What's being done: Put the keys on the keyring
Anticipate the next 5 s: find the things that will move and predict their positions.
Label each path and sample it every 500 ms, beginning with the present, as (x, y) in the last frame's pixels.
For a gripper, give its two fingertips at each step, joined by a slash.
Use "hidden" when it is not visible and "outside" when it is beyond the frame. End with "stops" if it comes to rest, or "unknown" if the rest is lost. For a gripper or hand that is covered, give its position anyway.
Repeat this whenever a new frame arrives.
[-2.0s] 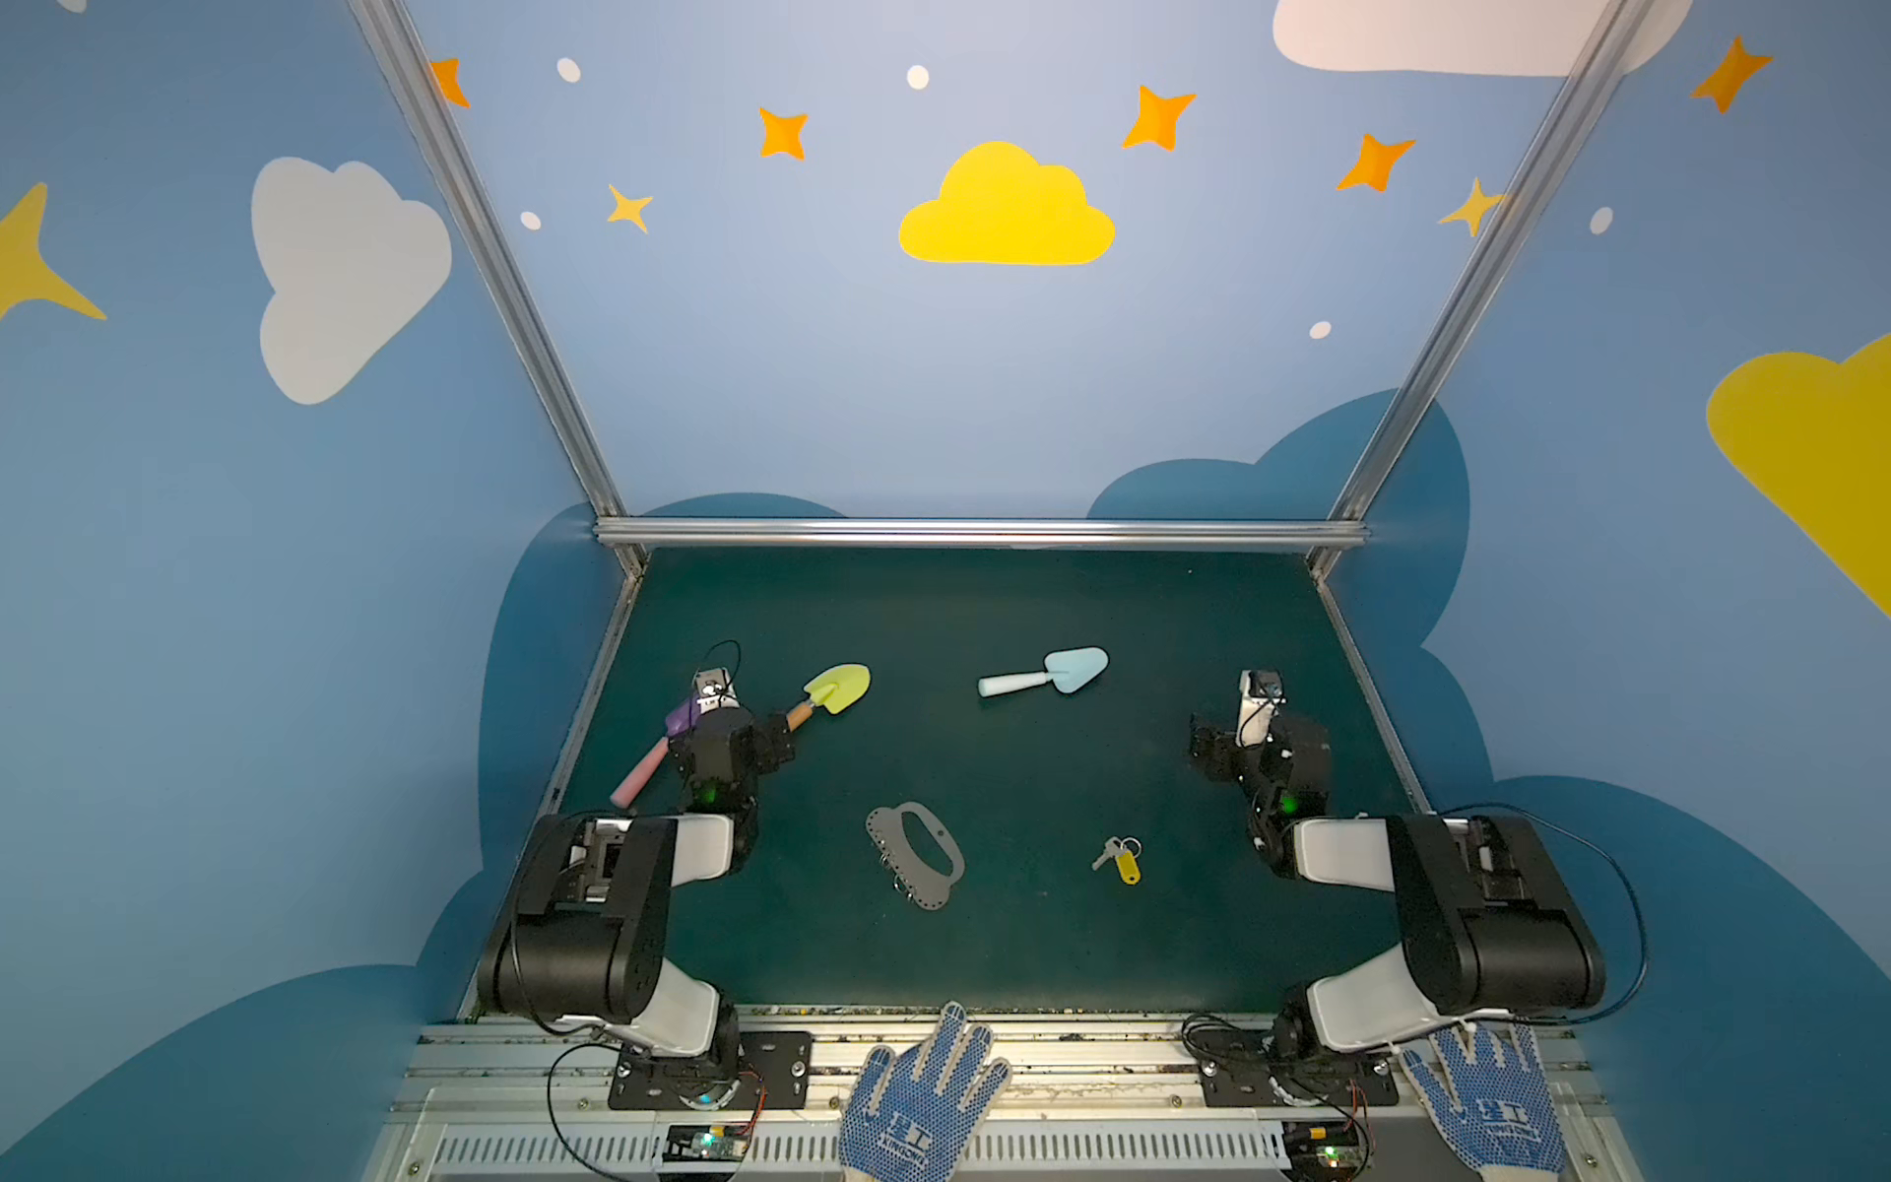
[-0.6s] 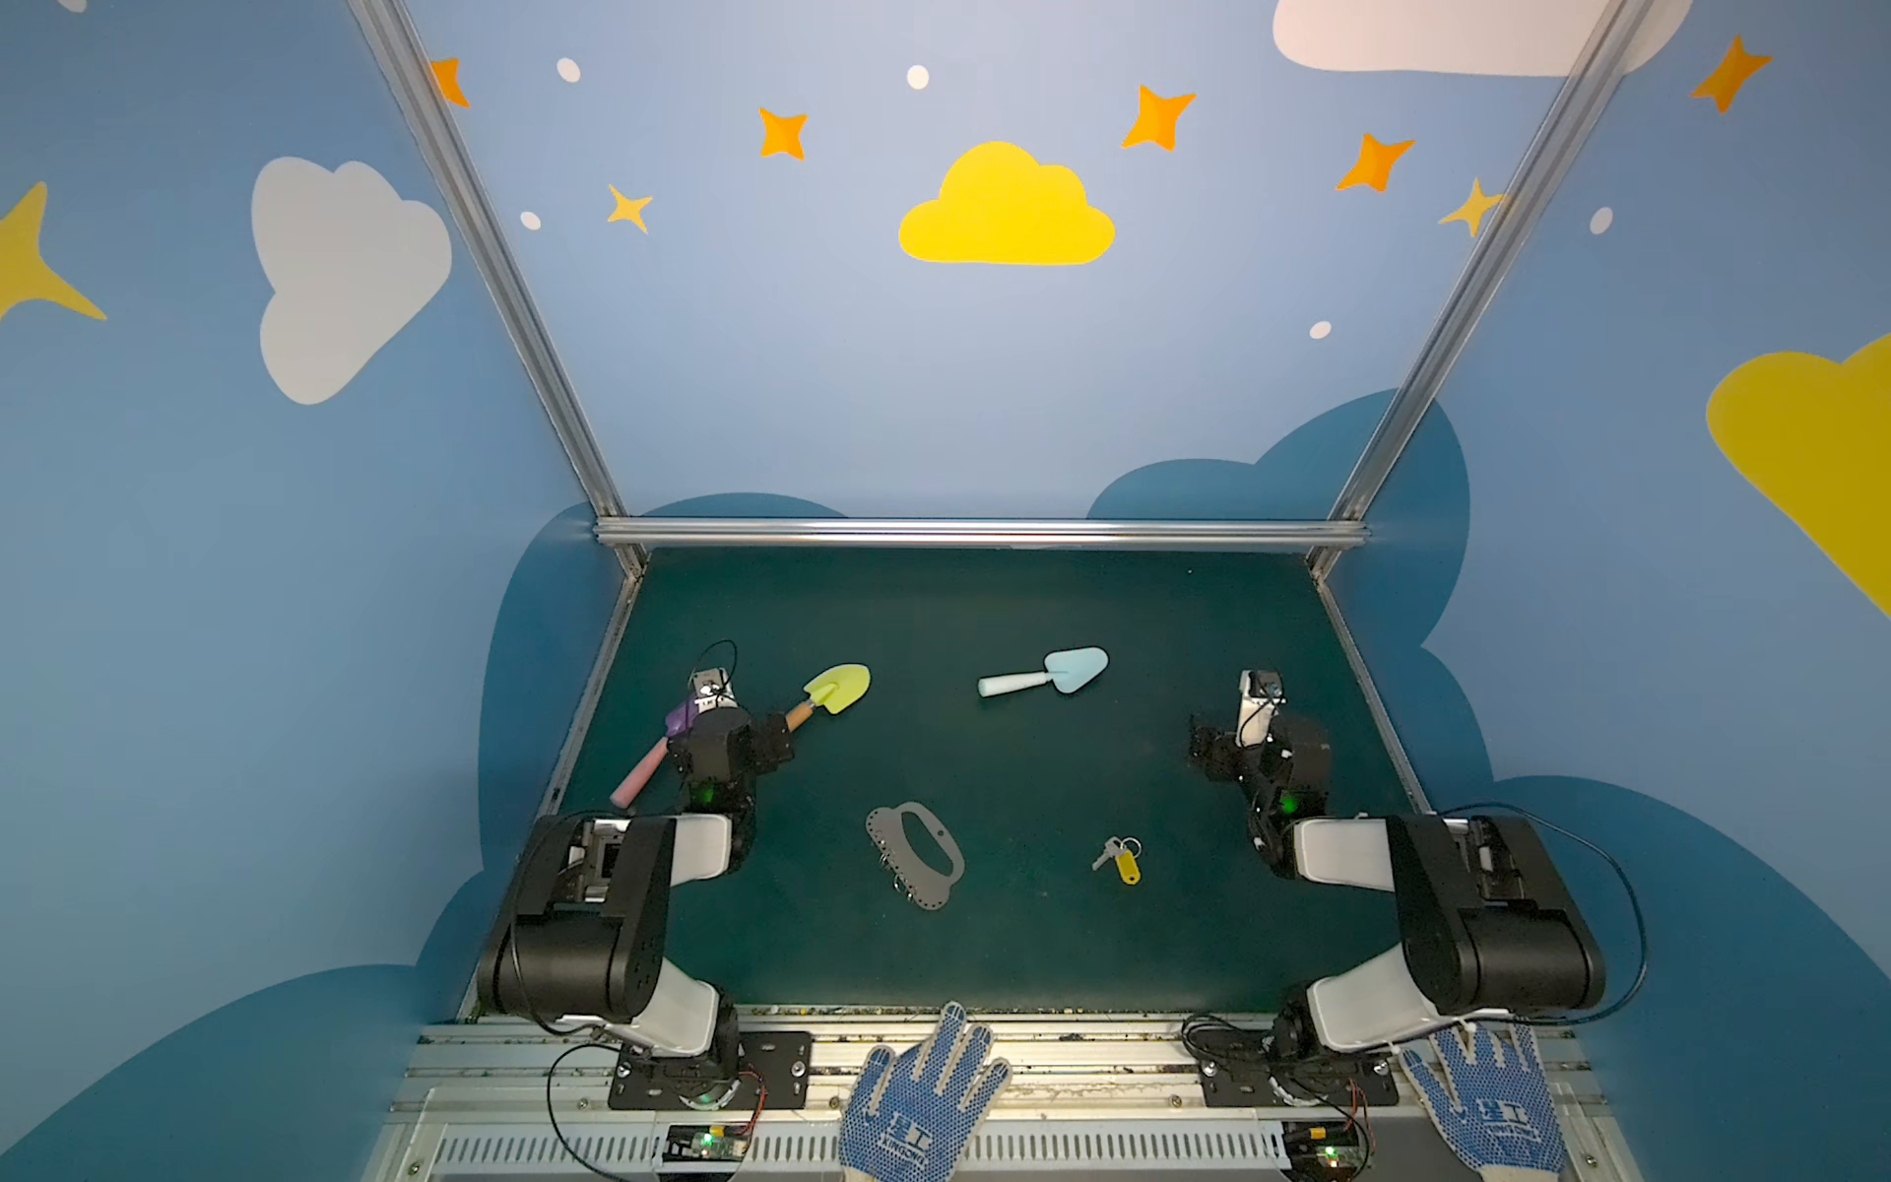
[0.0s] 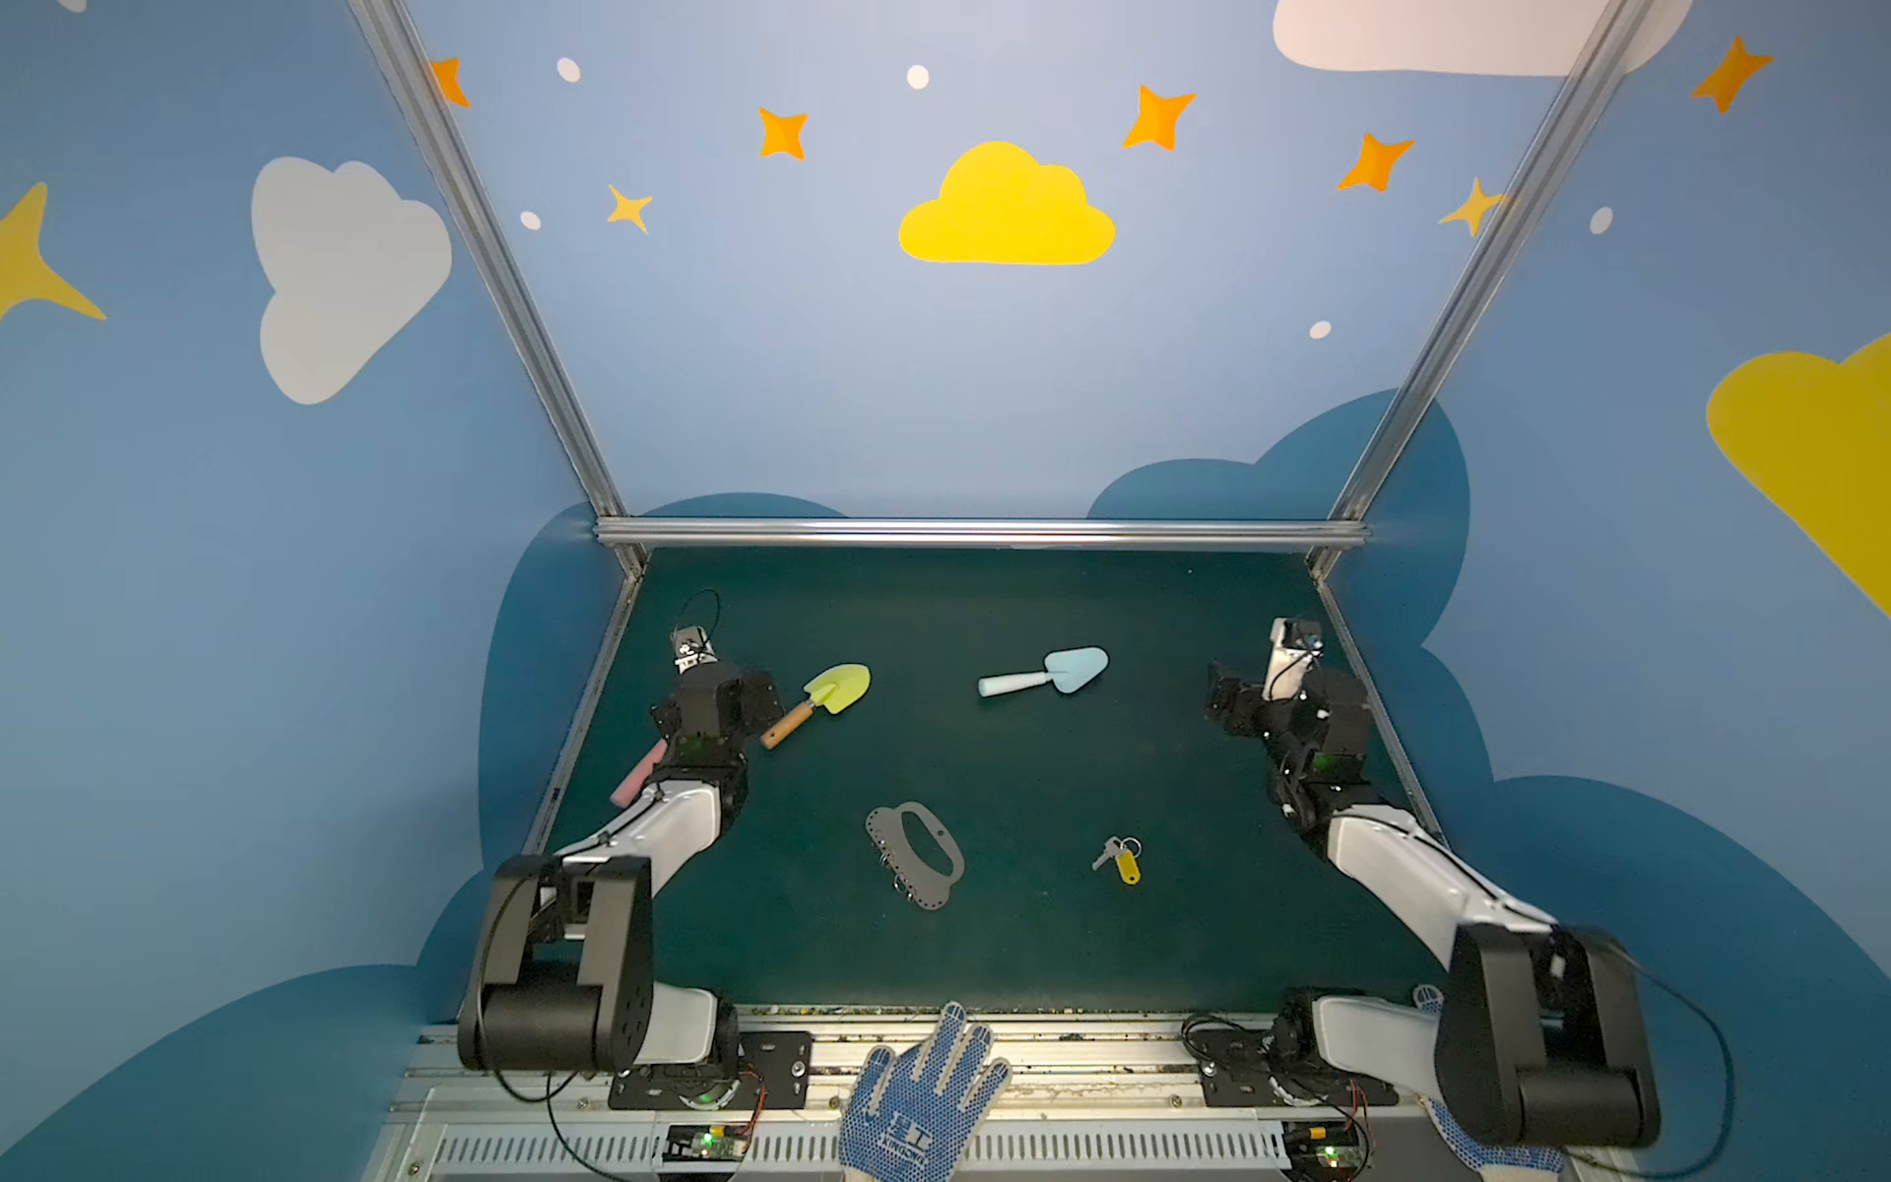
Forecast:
key with ring and yellow tag: (1120, 857) (1120, 857) (1120, 857) (1120, 857) (1117, 857) (1117, 829) (1089, 786) (1052, 774) (1049, 780) (1046, 780) (1040, 757)
left gripper: (659, 709)/(771, 691) (785, 724)/(853, 726) (911, 739)/(935, 761) (965, 758)/(977, 778) (974, 765)/(986, 782) (994, 756)/(1003, 769) (1018, 746)/(1023, 755) (1049, 754)/(1046, 762) (1052, 759)/(1052, 765) (1049, 765)/(1049, 768) (1040, 738)/(1040, 741)
right gripper: (1214, 689)/(1347, 694) (1193, 744)/(1283, 763) (1171, 799)/(1218, 831) (1148, 833)/(1179, 866) (1134, 842)/(1154, 862) (1122, 814)/(1128, 822) (1094, 769)/(1095, 773) (1061, 762)/(1061, 768) (1061, 762)/(1064, 774) (1055, 768)/(1058, 780) (1076, 737)/(1081, 748)

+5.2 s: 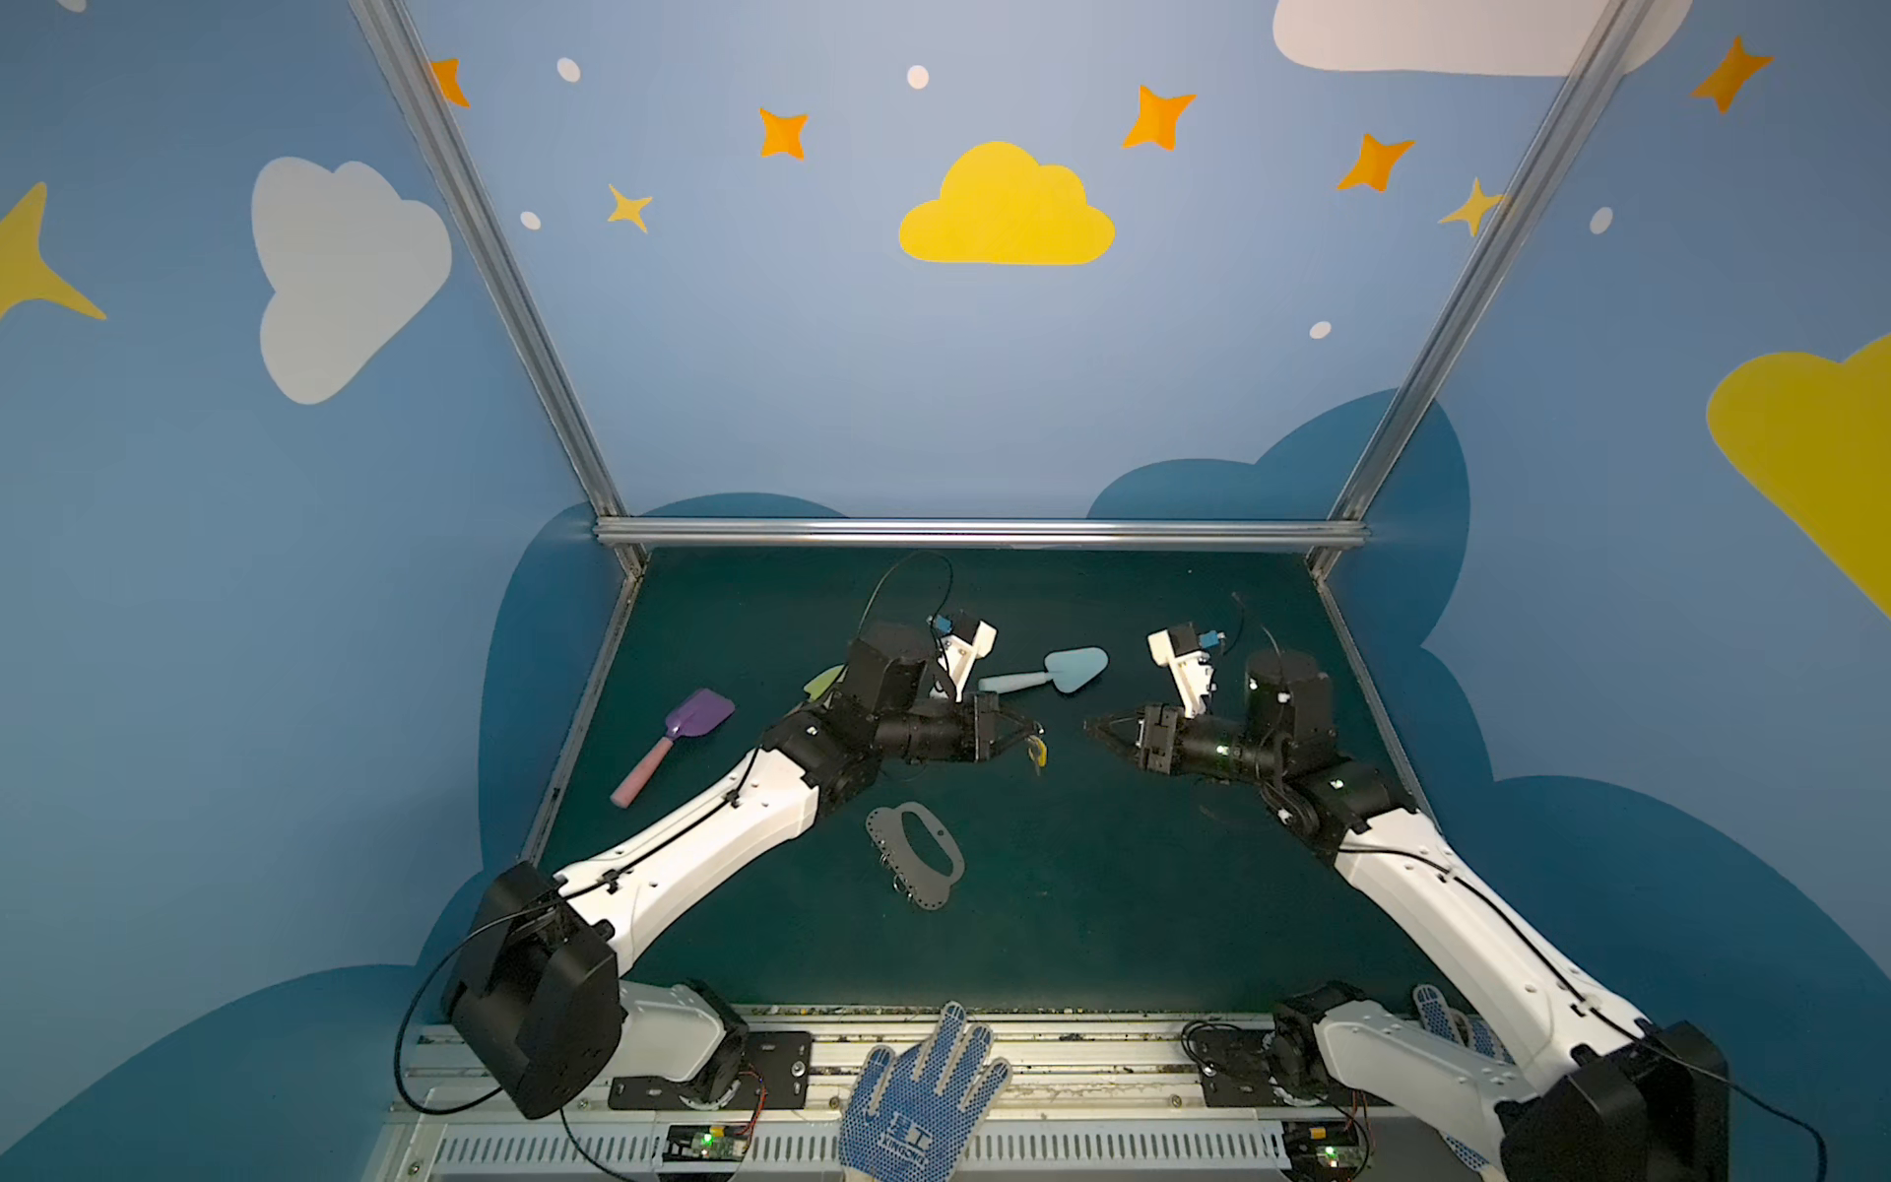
key with ring and yellow tag: (1037, 748) (1028, 730) (1028, 727) (1030, 728) (1029, 730) (1030, 731) (1028, 734) (1017, 759) (990, 819) stops
left gripper: (1037, 727)/(1037, 730) (1028, 709)/(1028, 712) (1029, 704)/(1029, 707) (1034, 707)/(1034, 710) (1035, 709)/(1035, 712) (1037, 709)/(1037, 712) (1038, 710)/(1038, 713) (1038, 711)/(1038, 716) (1034, 709)/(1034, 718) (996, 762)/(1002, 777) (992, 799)/(993, 826)
right gripper: (1084, 724)/(1090, 736) (1058, 712)/(1061, 721) (1042, 721)/(1044, 727) (1045, 717)/(1047, 723) (1029, 725)/(1031, 732) (1022, 732)/(1023, 741) (1016, 743)/(1019, 752) (1030, 738)/(1033, 747) (1064, 706)/(1067, 715) (1081, 759)/(1084, 768) (1083, 775)/(1086, 784)

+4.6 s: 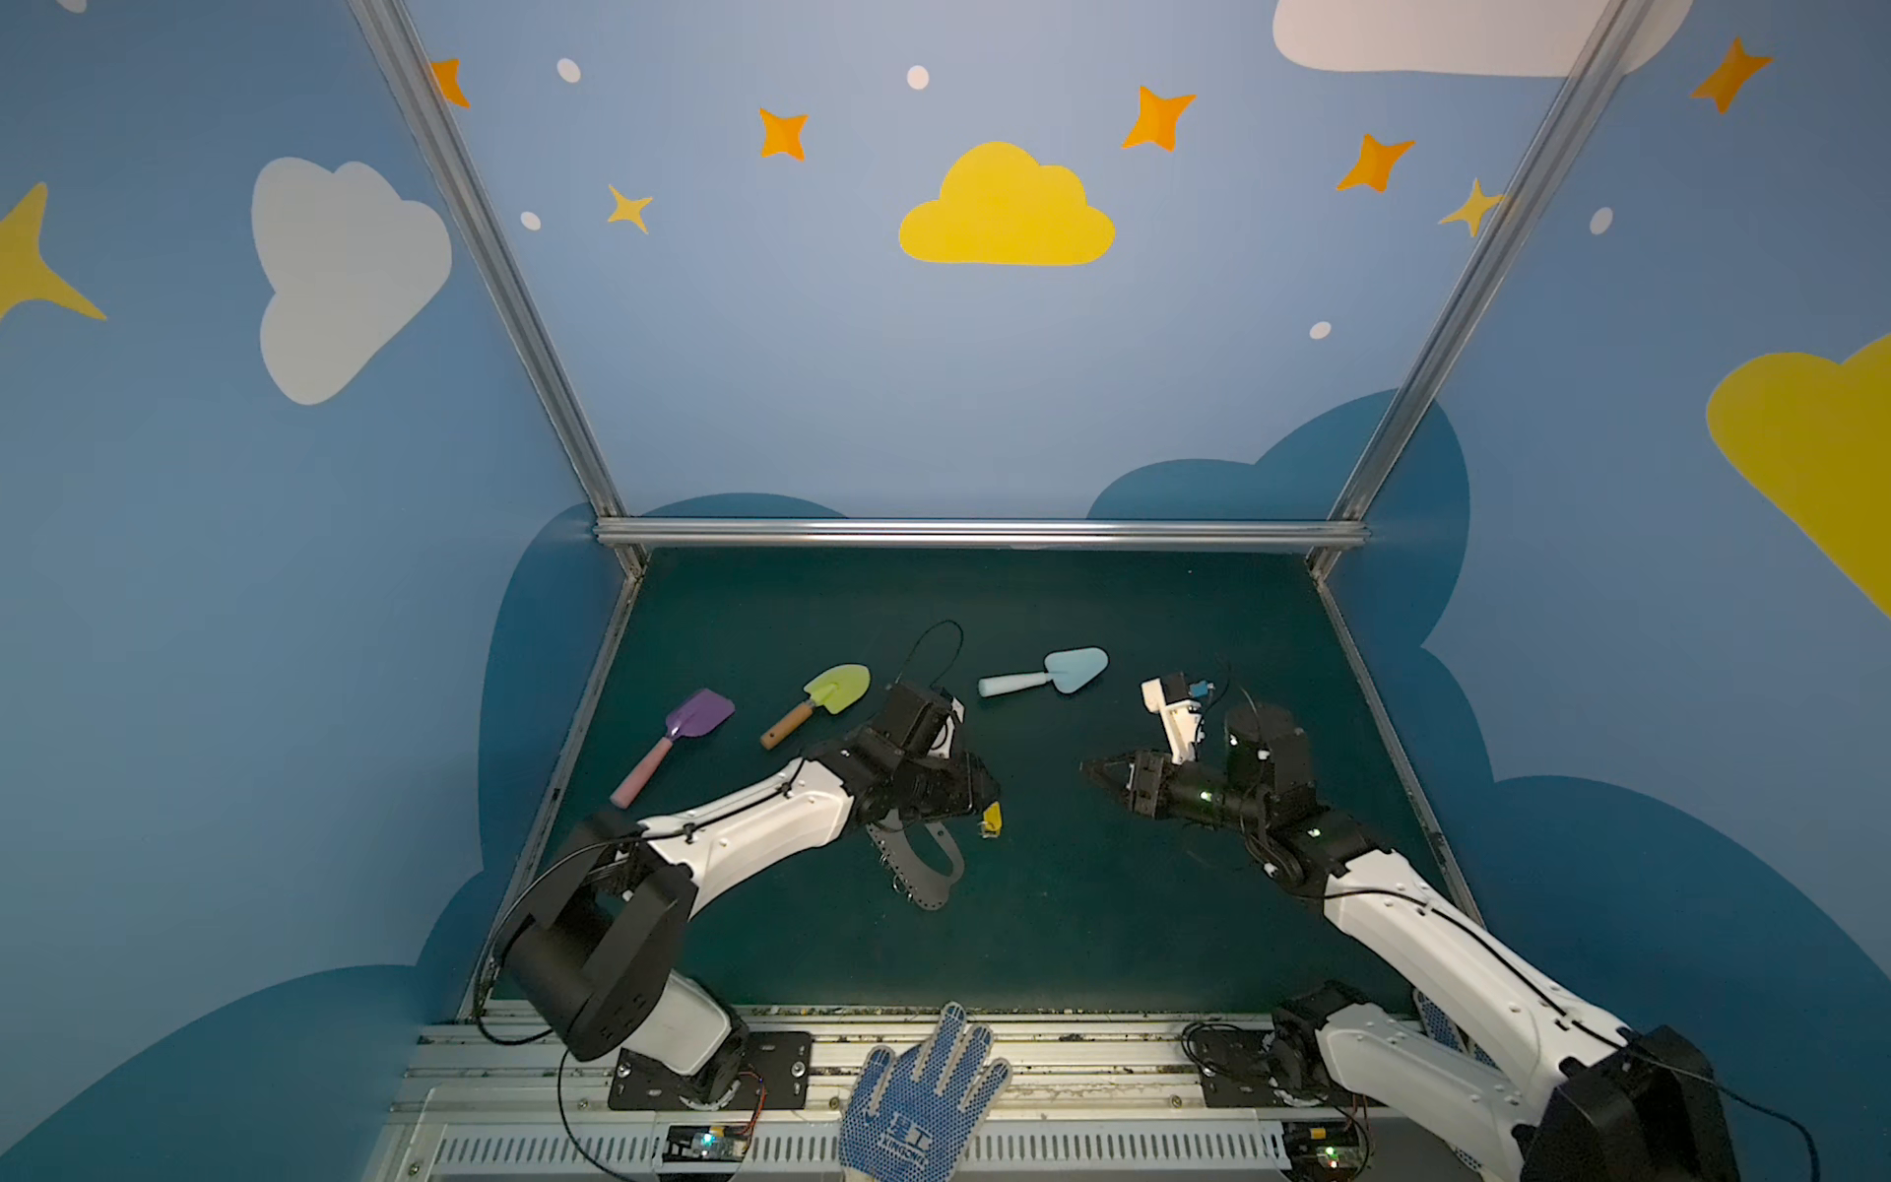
key with ring and yellow tag: (990, 819) (990, 819) (996, 819) (996, 819) (996, 819) (996, 819) (1003, 819) (1007, 816) (1019, 756) (1025, 745) (1053, 742)
left gripper: (987, 780)/(996, 798) (993, 804)/(993, 833) (999, 810)/(996, 836) (999, 810)/(996, 831) (997, 798)/(992, 816) (1000, 808)/(997, 828) (1002, 815)/(999, 831) (1004, 816)/(1001, 826) (1014, 759)/(1011, 765) (1019, 751)/(1019, 756) (1050, 751)/(1050, 756)
right gripper: (1078, 765)/(1081, 774) (1084, 777)/(1087, 786) (1084, 777)/(1087, 786) (1083, 775)/(1086, 784) (1081, 774)/(1084, 783) (1081, 774)/(1084, 783) (1081, 774)/(1084, 783) (1081, 774)/(1084, 783) (1077, 769)/(1080, 778) (1073, 748)/(1075, 756) (1073, 723)/(1075, 732)

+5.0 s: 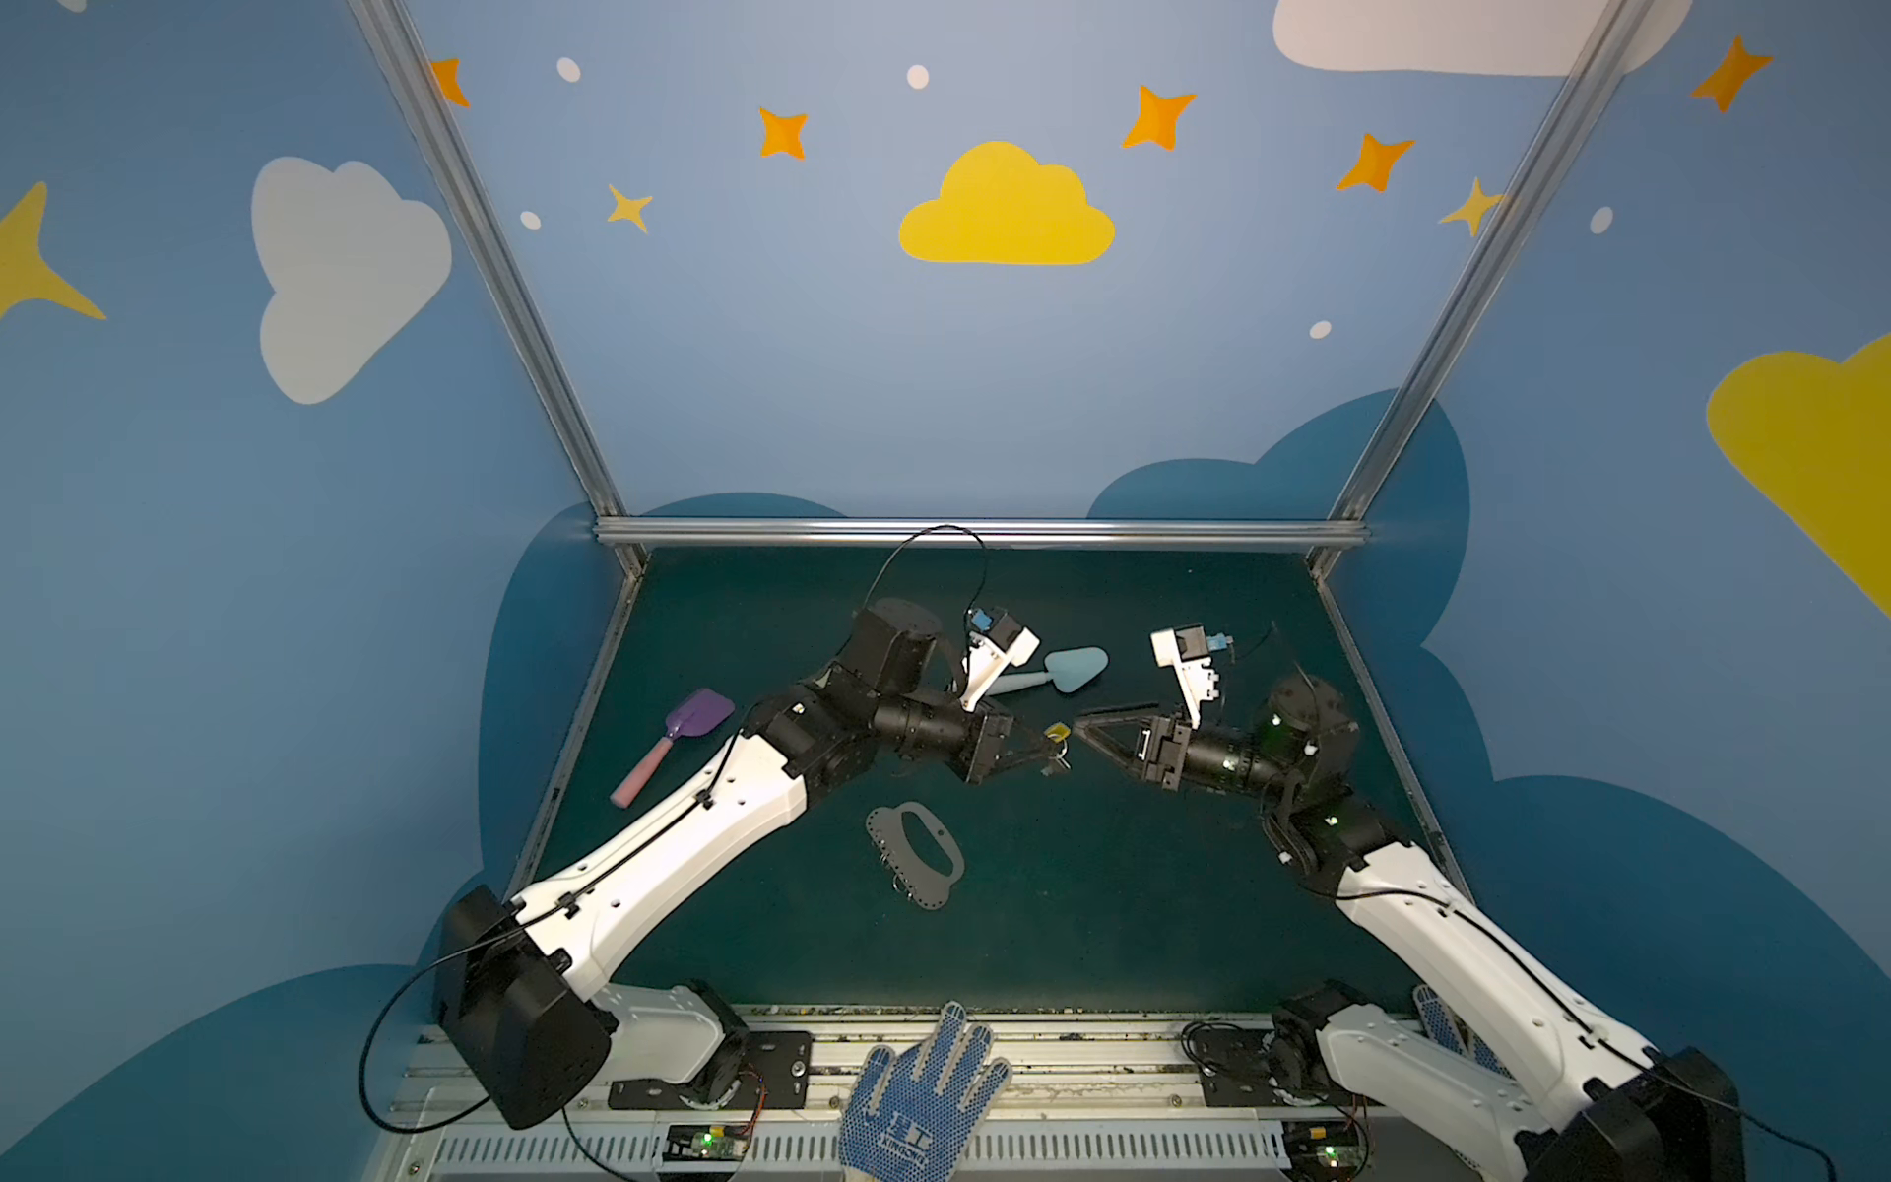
key with ring and yellow tag: (1055, 742) (1055, 735) (1060, 728) (1057, 738) (1044, 772) (1048, 787) (1062, 777) (1065, 774) (1058, 773) (1046, 763) (1046, 755)
right gripper: (1073, 721)/(1075, 730) (1074, 722)/(1074, 731) (1060, 733)/(1060, 742) (1054, 735)/(1054, 741) (1046, 771)/(1048, 777) (1053, 787)/(1054, 793) (1064, 781)/(1064, 787) (1067, 770)/(1067, 776) (1062, 758)/(1062, 764) (1053, 748)/(1053, 754) (1056, 742)/(1056, 748)

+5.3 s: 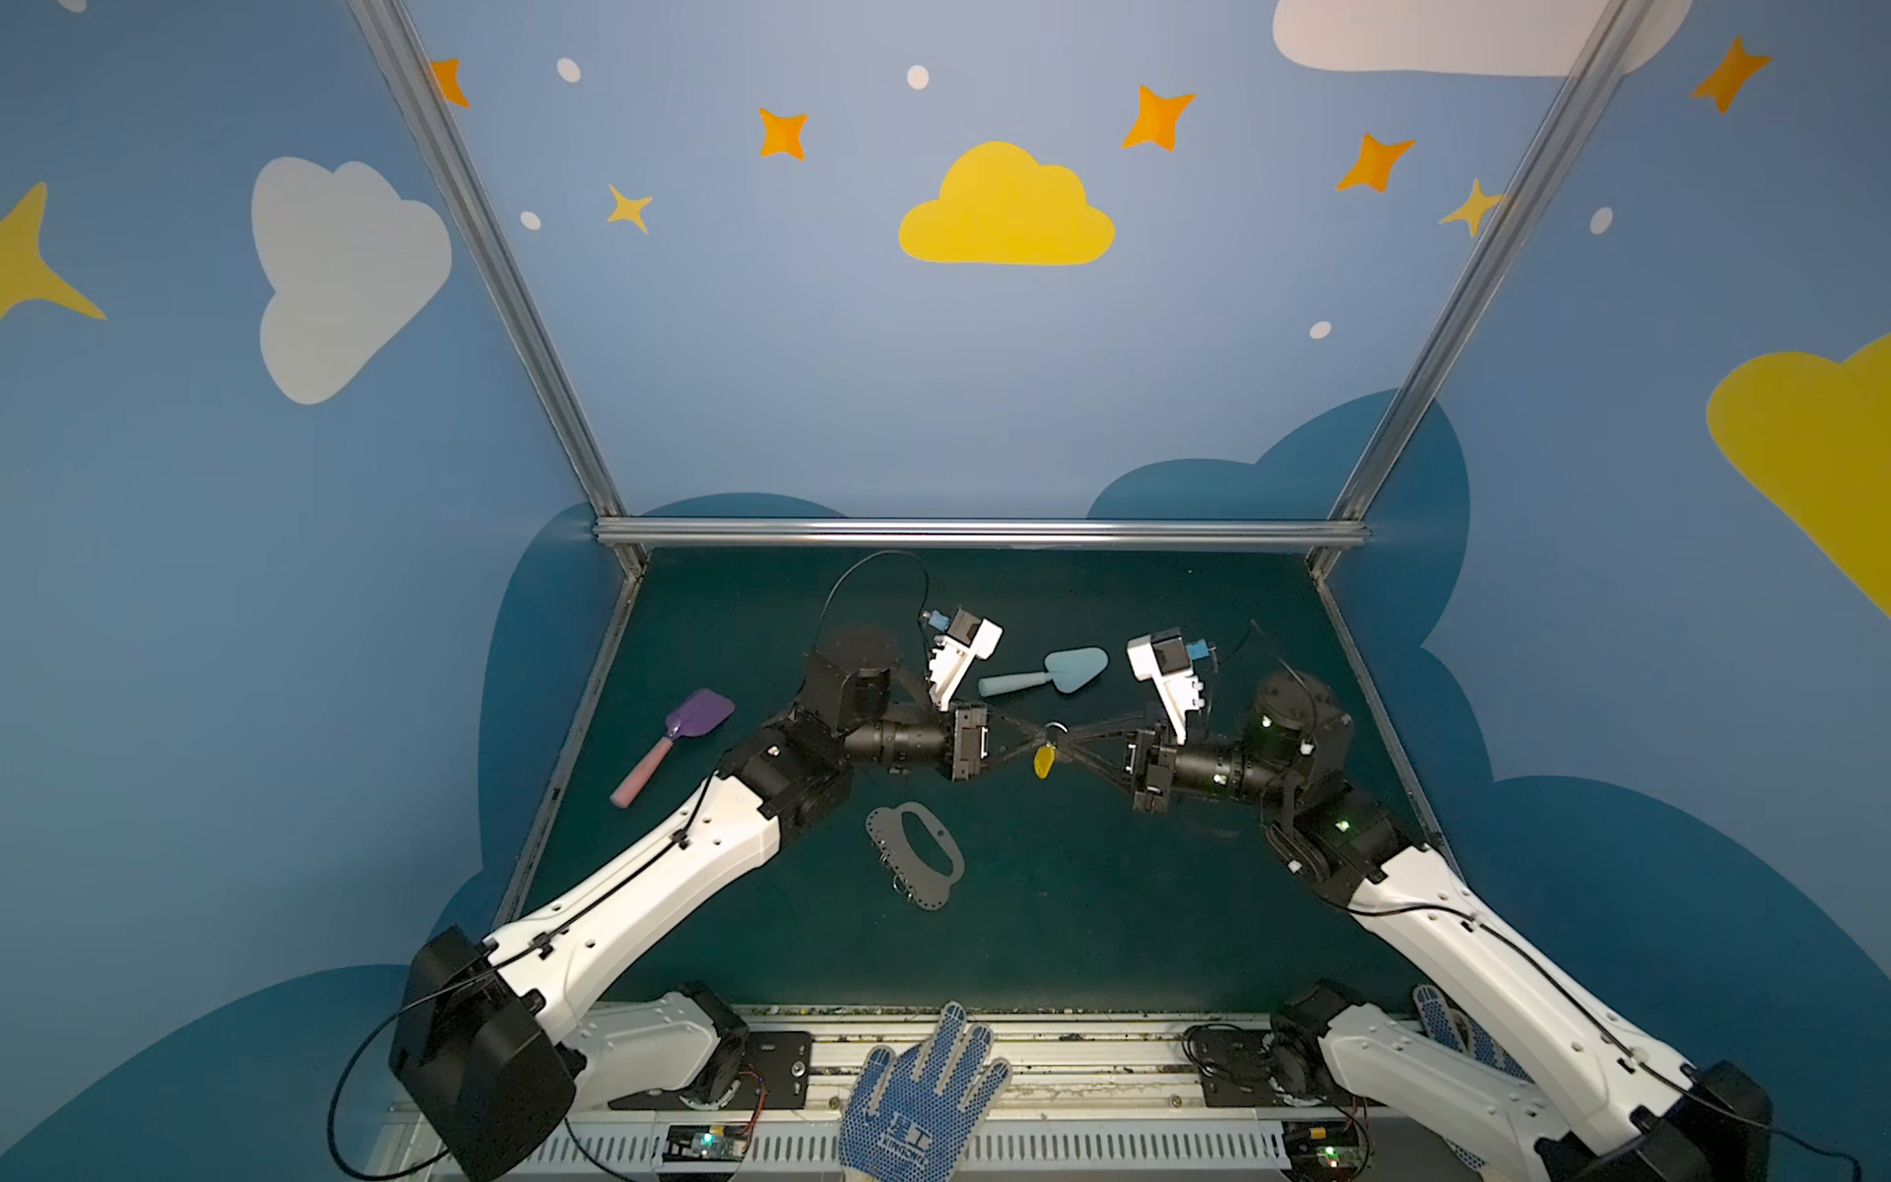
left gripper: (1046, 736)/(1046, 742) (1045, 740)/(1045, 746) (1041, 744)/(1041, 750) (1040, 745)/(1040, 751) (1041, 745)/(1040, 752) (1015, 722)/(1012, 736) (980, 713)/(979, 733) (961, 750)/(951, 774) (948, 803)/(922, 833) (935, 847)/(899, 876) (932, 872)/(893, 896)
right gripper: (1058, 739)/(1058, 745) (1058, 739)/(1058, 745) (1060, 741)/(1060, 747) (1058, 745)/(1058, 751) (1054, 748)/(1054, 754) (1054, 739)/(1054, 745) (1060, 736)/(1060, 742) (1064, 749)/(1064, 755) (1064, 767)/(1064, 773) stops

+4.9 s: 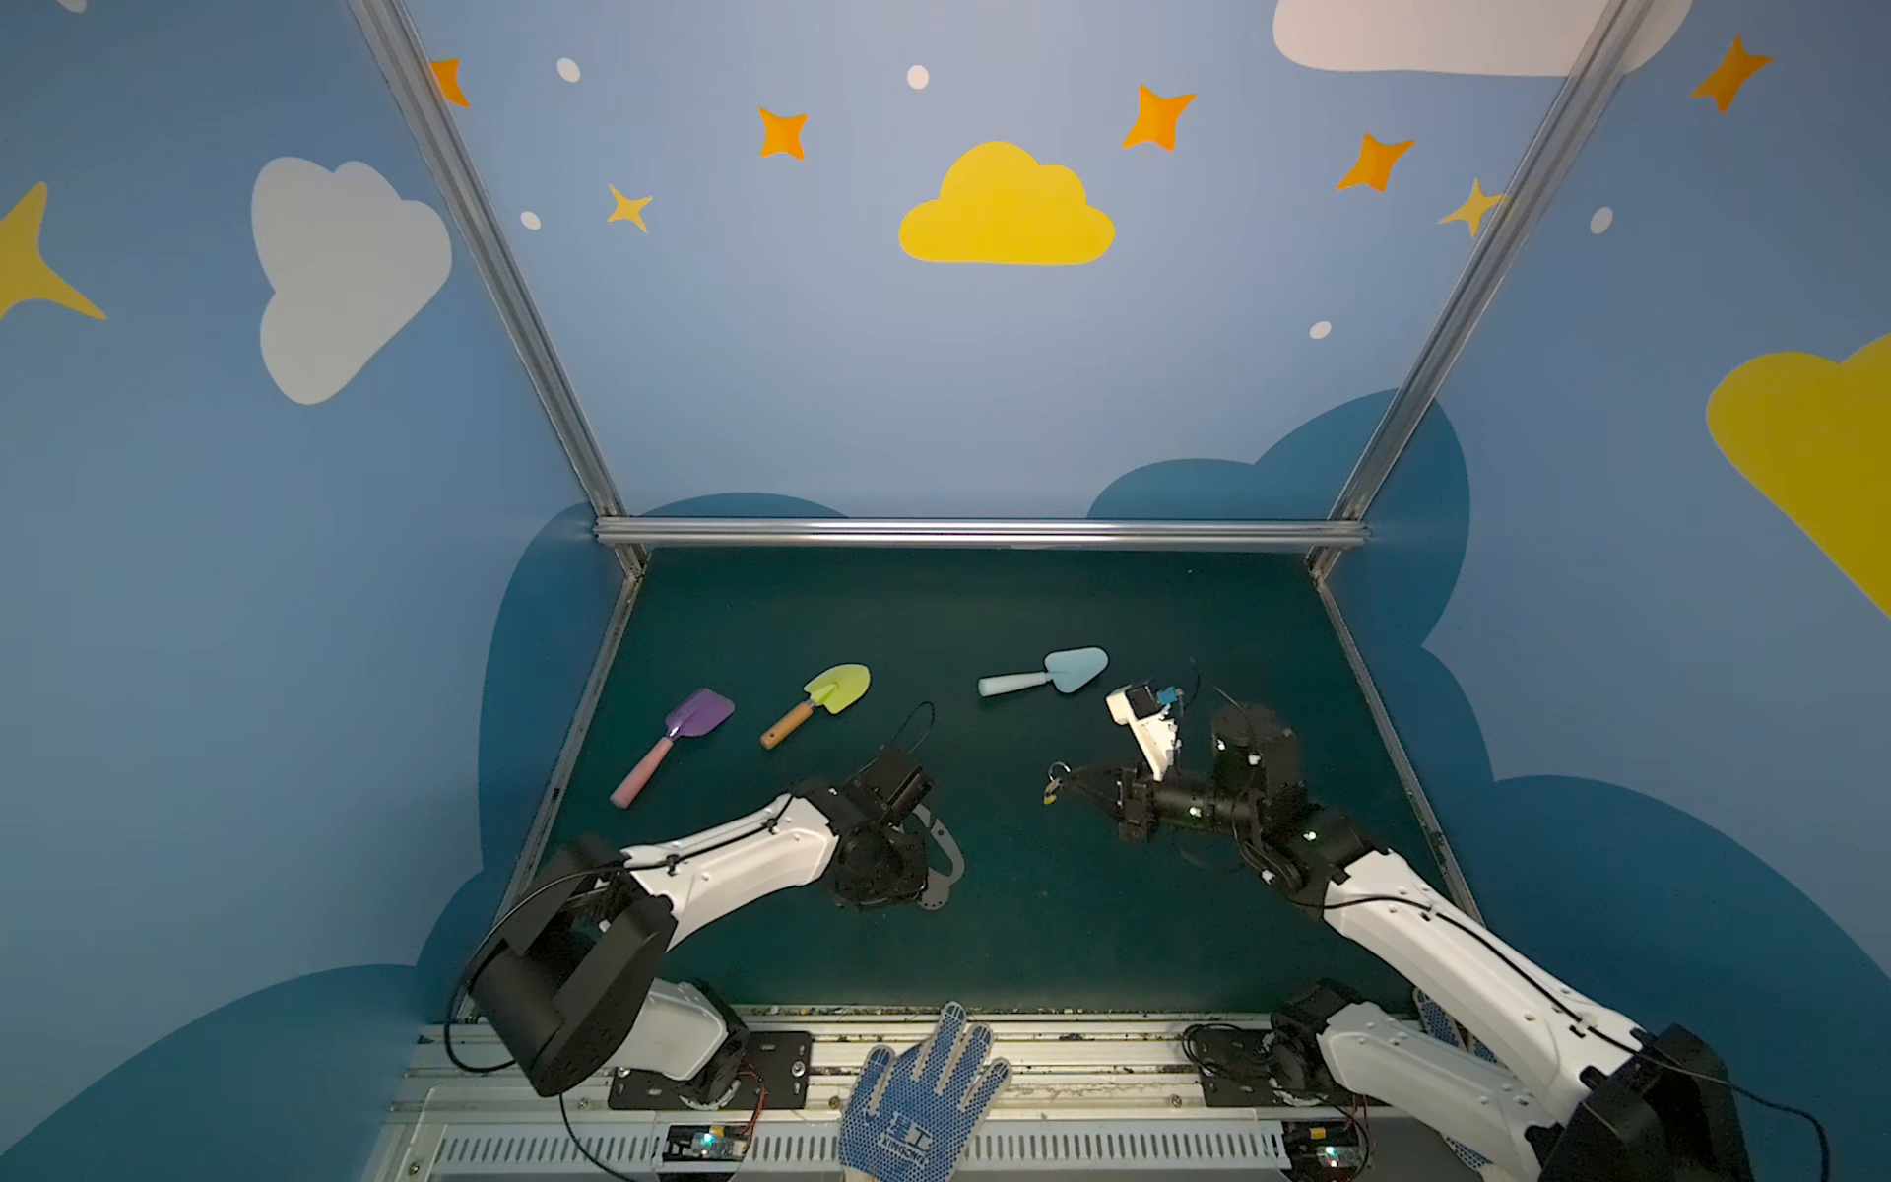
grey oval key holder: (919, 854) (957, 833) (1002, 802) (1004, 807) (1002, 804) (1002, 804) (1001, 804) (999, 807) (1006, 787) stops
left gripper: (925, 878)/(883, 901) (958, 850)/(931, 873) (994, 814)/(978, 835) (990, 810)/(972, 833) (972, 824)/(903, 849) (982, 798)/(923, 842) (986, 801)/(929, 839) (984, 801)/(934, 836) (996, 781)/(953, 809) (987, 787)/(938, 808) (970, 801)/(918, 837)

